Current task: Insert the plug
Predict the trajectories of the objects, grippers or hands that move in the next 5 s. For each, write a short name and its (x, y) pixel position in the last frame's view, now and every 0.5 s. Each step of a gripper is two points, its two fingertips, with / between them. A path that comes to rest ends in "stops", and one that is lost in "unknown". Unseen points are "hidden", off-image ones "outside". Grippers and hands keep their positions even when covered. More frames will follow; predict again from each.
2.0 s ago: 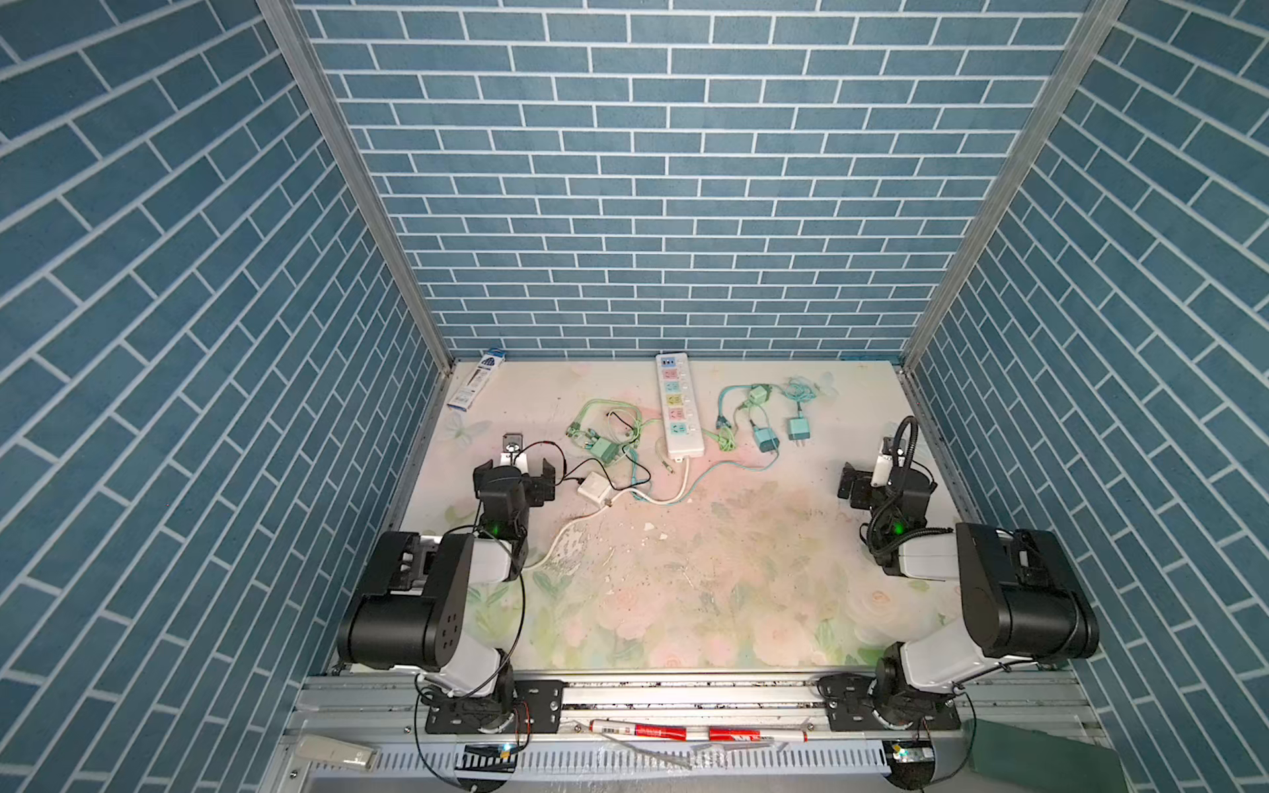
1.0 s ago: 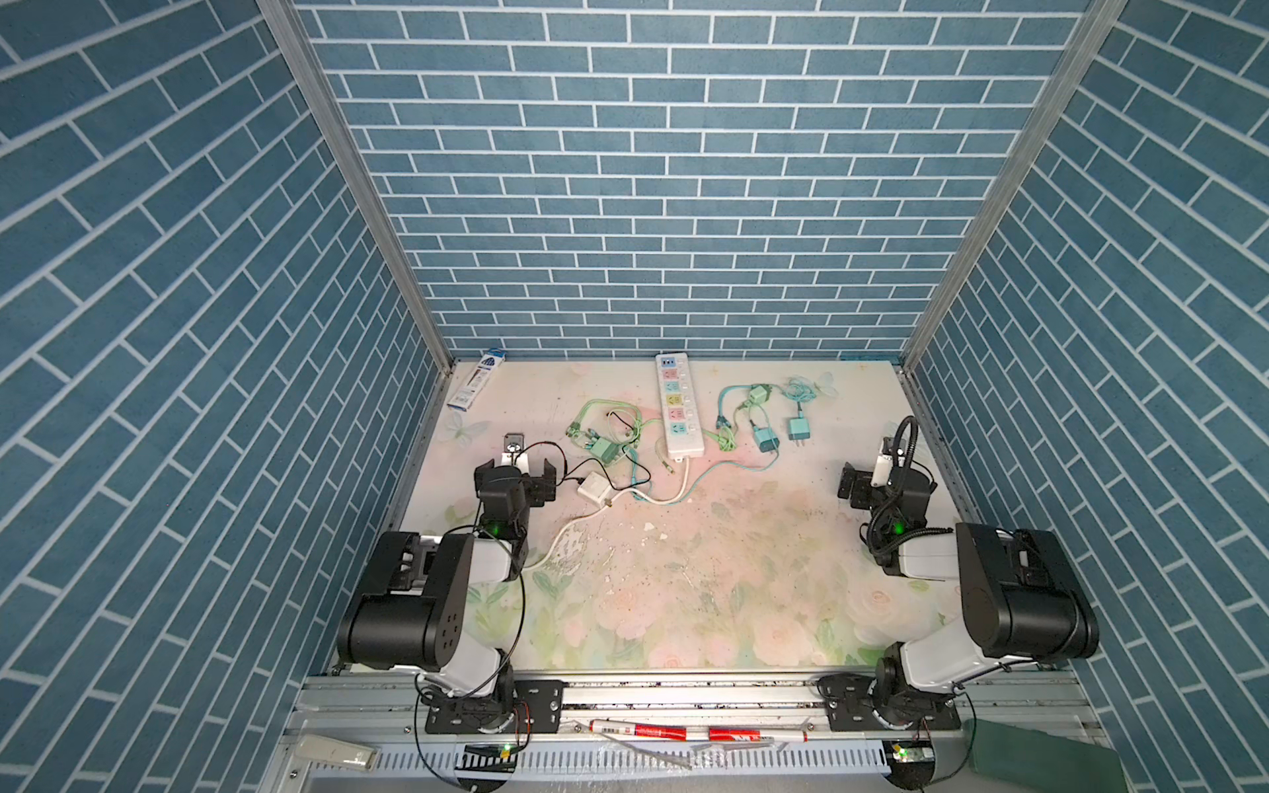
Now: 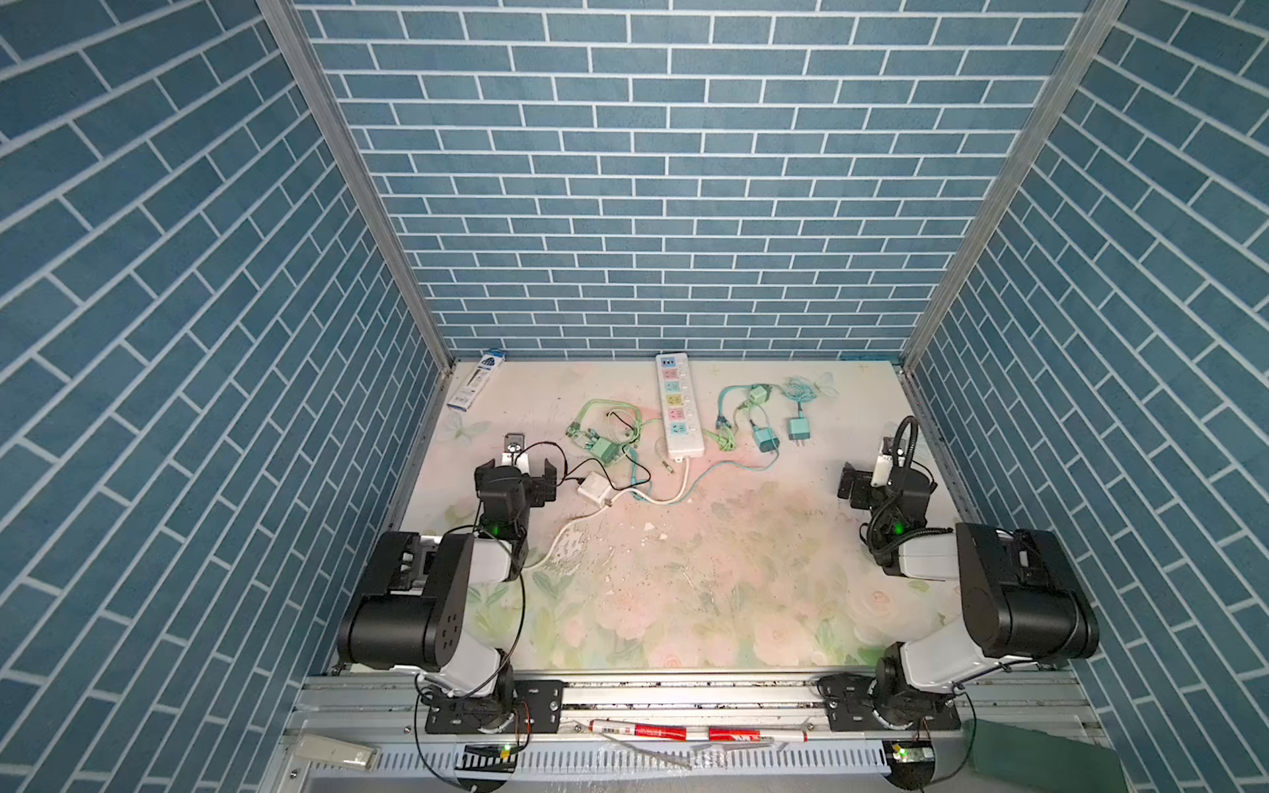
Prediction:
white power strip with colored sockets: (678, 406) (678, 406) (678, 406) (678, 406) (678, 406) (678, 406) (678, 406) (676, 406) (672, 398) (667, 362) (679, 364)
robot's left gripper: (497, 462)/(546, 463) (496, 462)/(546, 463) (495, 430)/(547, 425) (495, 478)/(546, 463) (492, 498)/(543, 479) (493, 501)/(544, 482) (494, 502)/(545, 483) (496, 502)/(547, 483) (493, 505)/(545, 485) (484, 511)/(538, 489) (481, 524)/(535, 499)
robot's right gripper: (848, 466)/(897, 472) (847, 465)/(896, 471) (838, 427)/(887, 434) (747, 423)/(792, 421) (675, 432)/(716, 422) (665, 426)/(705, 416) (657, 432)/(696, 423) (664, 434)/(696, 426) (660, 431)/(693, 424) (669, 396)/(701, 378) (693, 404)/(725, 380)

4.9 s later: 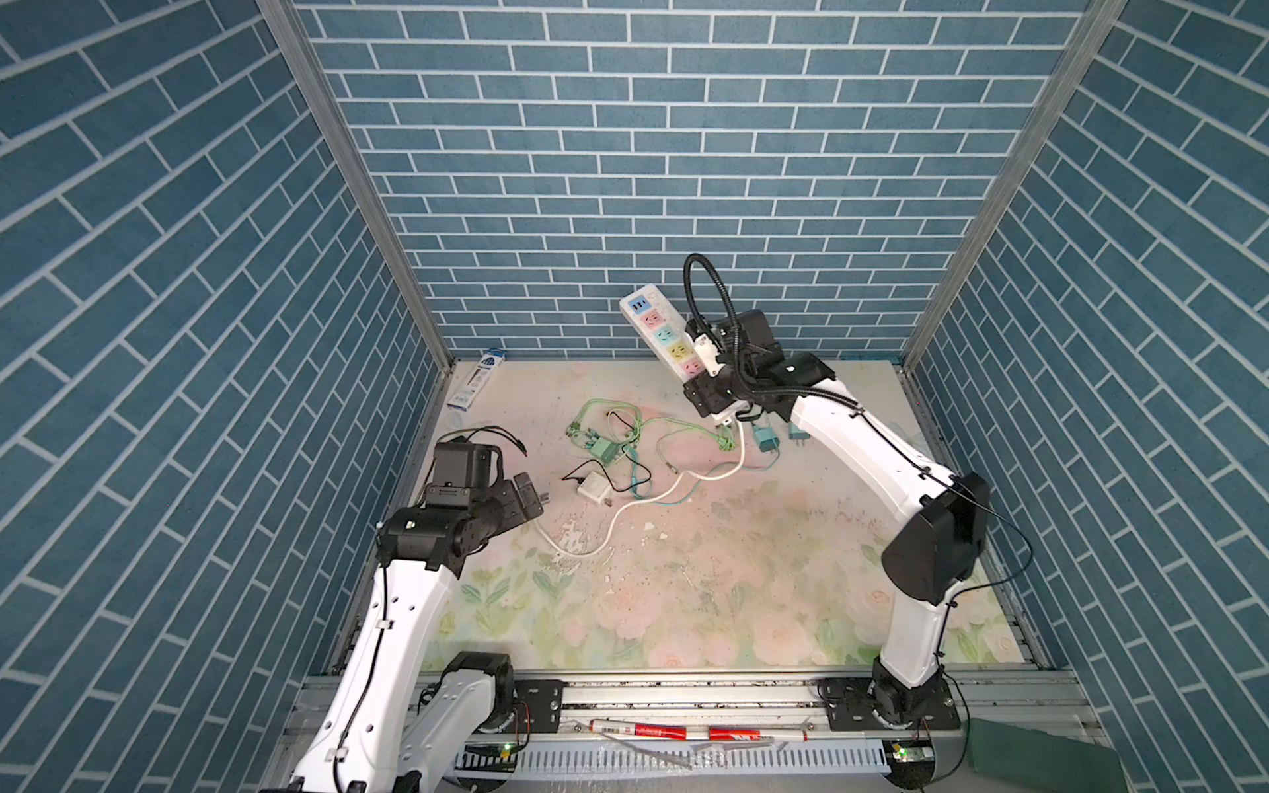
white power strip with colored sockets: (680, 353) (676, 409) (672, 465) (668, 521) (665, 535) (661, 548) (639, 550) (615, 549) (607, 549) (617, 551) (620, 551)
robot's right gripper: (686, 392)/(719, 369) (702, 496)/(728, 466) (699, 531)/(721, 499) (704, 560)/(718, 521) (705, 566)/(716, 526) (704, 582)/(712, 542) (679, 579)/(683, 540) (647, 572)/(649, 533) (646, 574)/(648, 534) (657, 577)/(658, 537) (667, 582)/(669, 534)

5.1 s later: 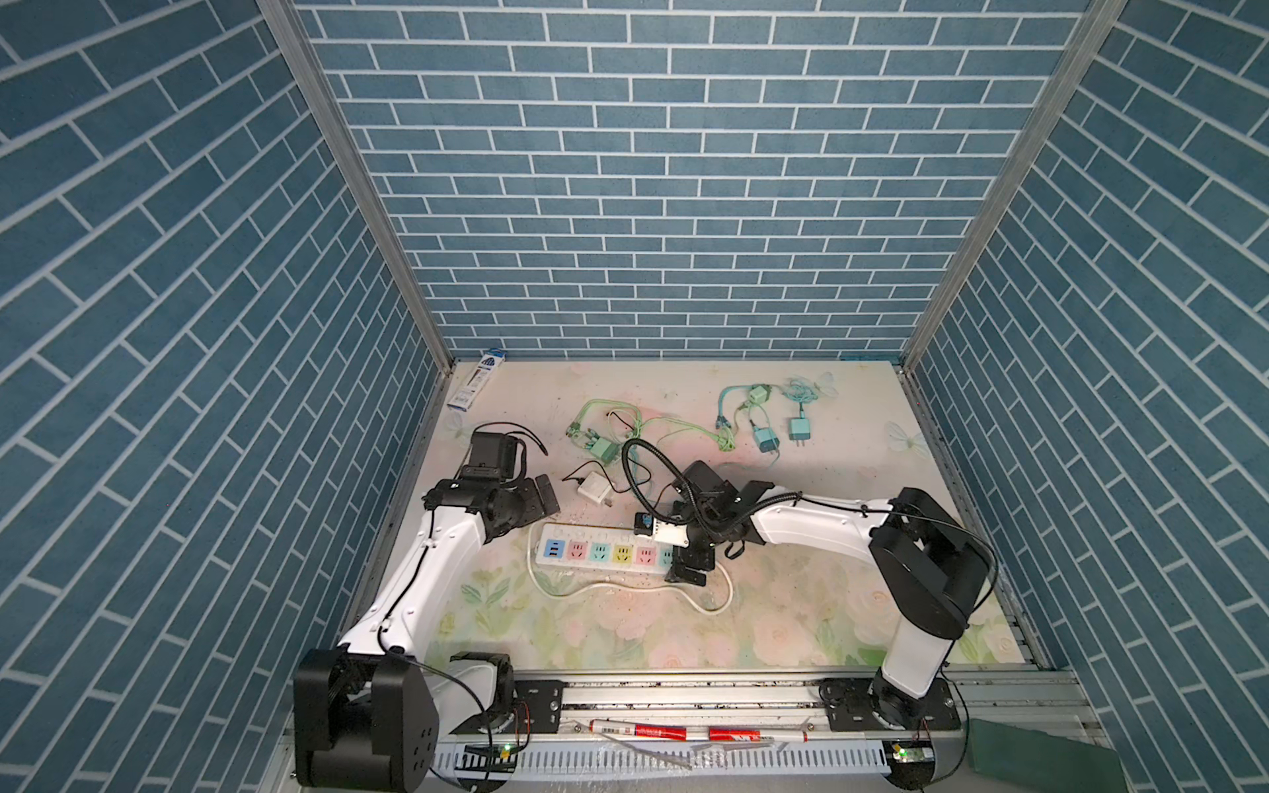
white plug with black cable: (595, 490) (595, 490) hidden hidden hidden hidden hidden hidden hidden (664, 434) (664, 437)
robot's left gripper: (502, 522)/(551, 501) (542, 514)/(589, 495) (566, 516)/(603, 490) (578, 505)/(612, 478) (580, 510)/(609, 488) (580, 511)/(606, 493) (580, 496)/(605, 486) (591, 456)/(618, 456) (632, 423)/(657, 433) (649, 427)/(672, 444) (655, 428)/(677, 447)
robot's right gripper: (669, 579)/(671, 530) (681, 525)/(699, 482) (692, 501)/(719, 467) (698, 498)/(726, 466) (703, 497)/(732, 466) (705, 496)/(734, 465) (708, 495)/(741, 470) (714, 462)/(753, 445) (718, 438)/(754, 428) (695, 429)/(720, 425) (687, 427)/(707, 424)

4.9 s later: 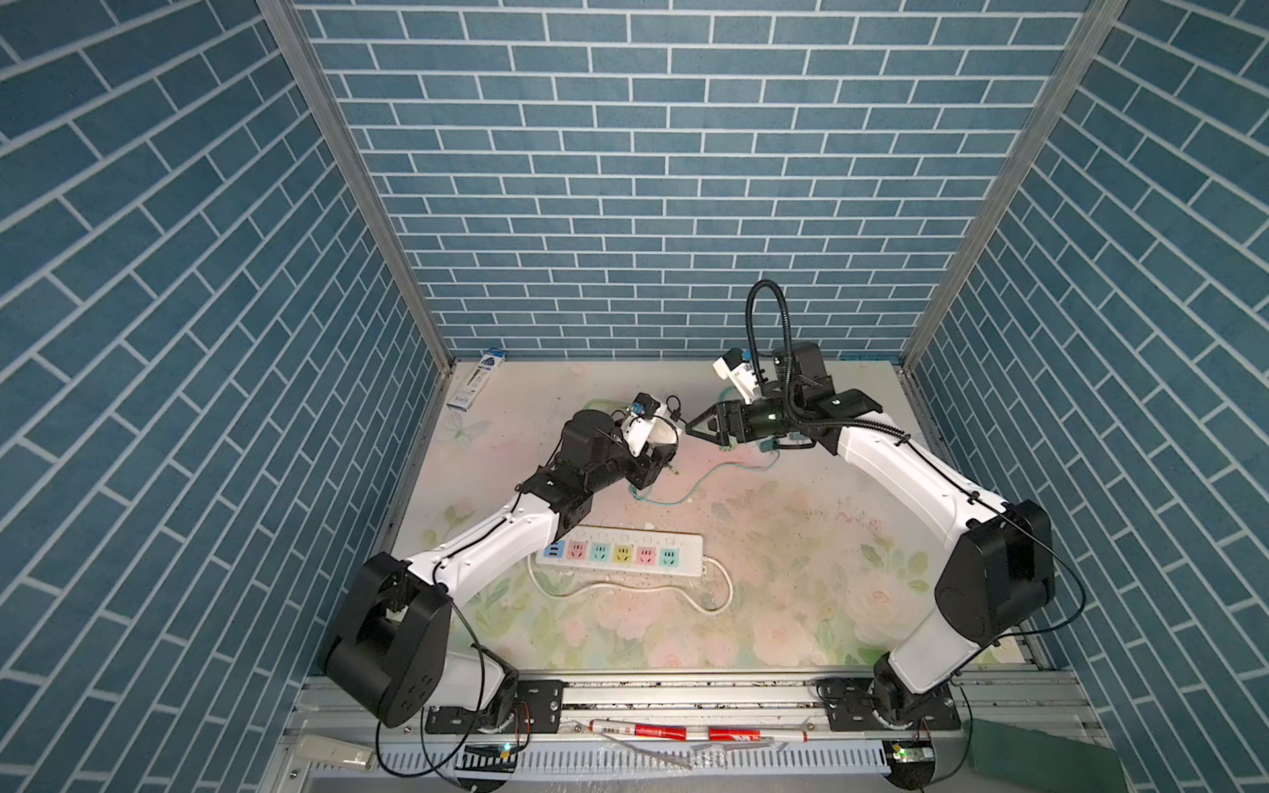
white plug with black cable: (664, 436) (664, 441) (663, 444) (662, 446) (662, 447) (662, 448) (662, 446) (669, 441) (650, 459) (626, 485) (625, 489)
robot's left gripper: (654, 429)/(676, 447) (658, 431)/(679, 451) (656, 435)/(677, 455) (656, 437)/(677, 458) (656, 438)/(677, 459) (656, 438)/(677, 459) (654, 437)/(675, 457) (633, 427)/(665, 454) (558, 428)/(603, 441) (497, 460)/(549, 460) (485, 479)/(541, 473)
robot's right gripper: (688, 429)/(708, 426) (672, 425)/(692, 420) (663, 436)/(681, 428) (662, 438)/(678, 431) (662, 439)/(674, 433) (661, 441)/(672, 435) (662, 441)/(670, 436) (668, 435)/(678, 430) (664, 441)/(673, 437) (621, 490)/(628, 481) (615, 486)/(628, 478)

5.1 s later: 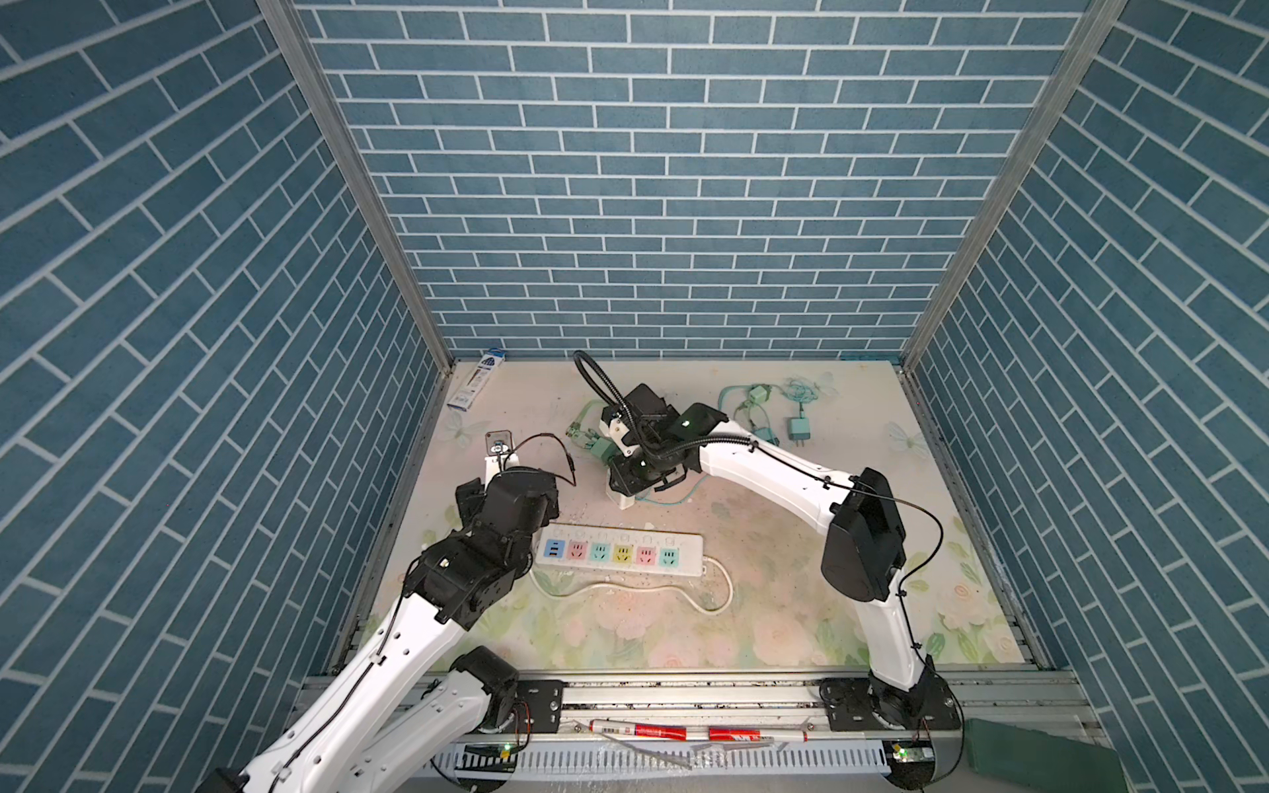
robot's left gripper: (482, 481)/(539, 473) (443, 474)/(507, 453) (447, 491)/(512, 472) (433, 504)/(498, 480) (419, 514)/(483, 486) stops
robot's right gripper: (612, 486)/(626, 479) (586, 502)/(602, 497) (576, 534)/(593, 530) (571, 539)/(588, 535) stops

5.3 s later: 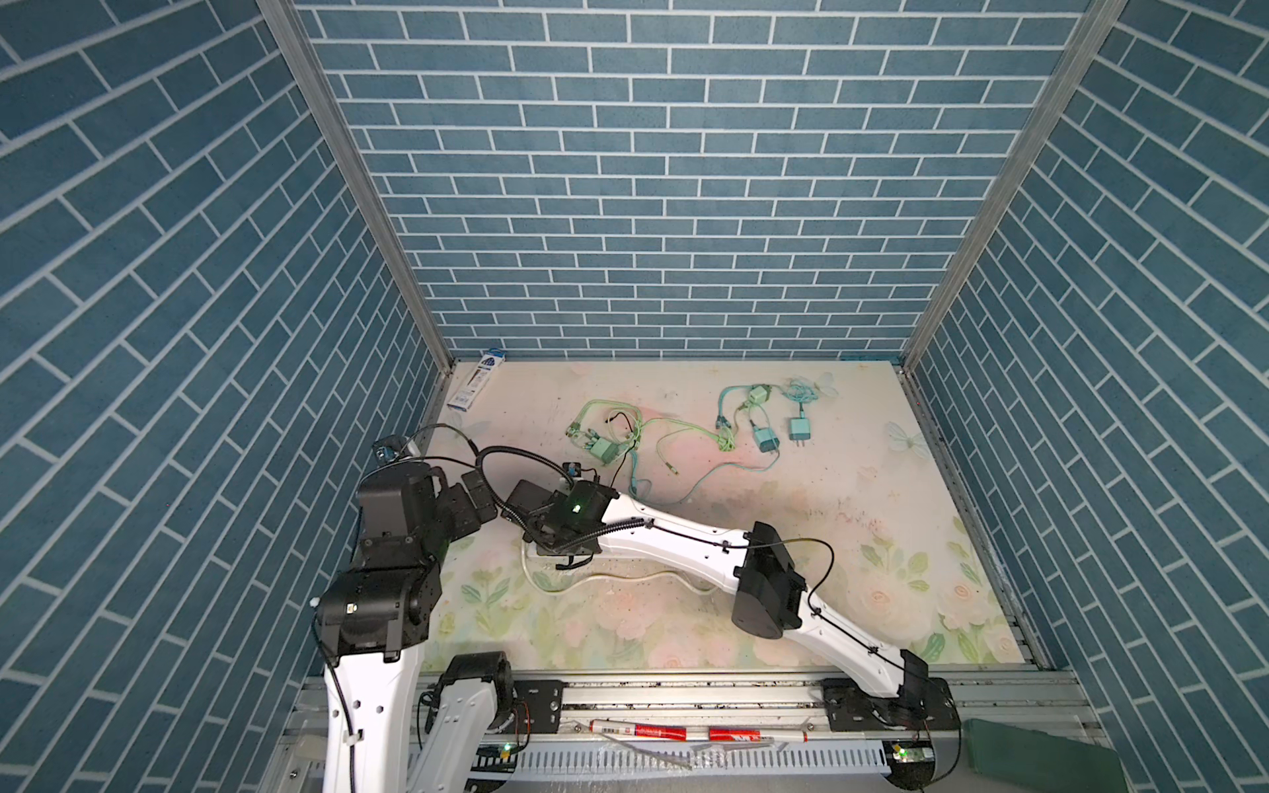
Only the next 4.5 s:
white power strip with colored sockets: (611, 541) (611, 533) (608, 521) stops
robot's left gripper: (414, 506)/(478, 479) (410, 508)/(475, 481) (410, 509)/(475, 482) (411, 508)/(477, 482) (411, 509)/(477, 484) (415, 512)/(480, 487) (441, 517)/(502, 496) (474, 523)/(526, 497) (511, 531)/(559, 507) (531, 526)/(575, 508)
robot's right gripper: (560, 535)/(578, 535) (559, 534)/(577, 533) (558, 521)/(575, 519) (554, 524)/(584, 520) (549, 517)/(586, 513) (544, 513)/(582, 510) (542, 487)/(581, 486) (616, 454)/(653, 459) (679, 437)/(710, 447) (688, 426)/(716, 436)

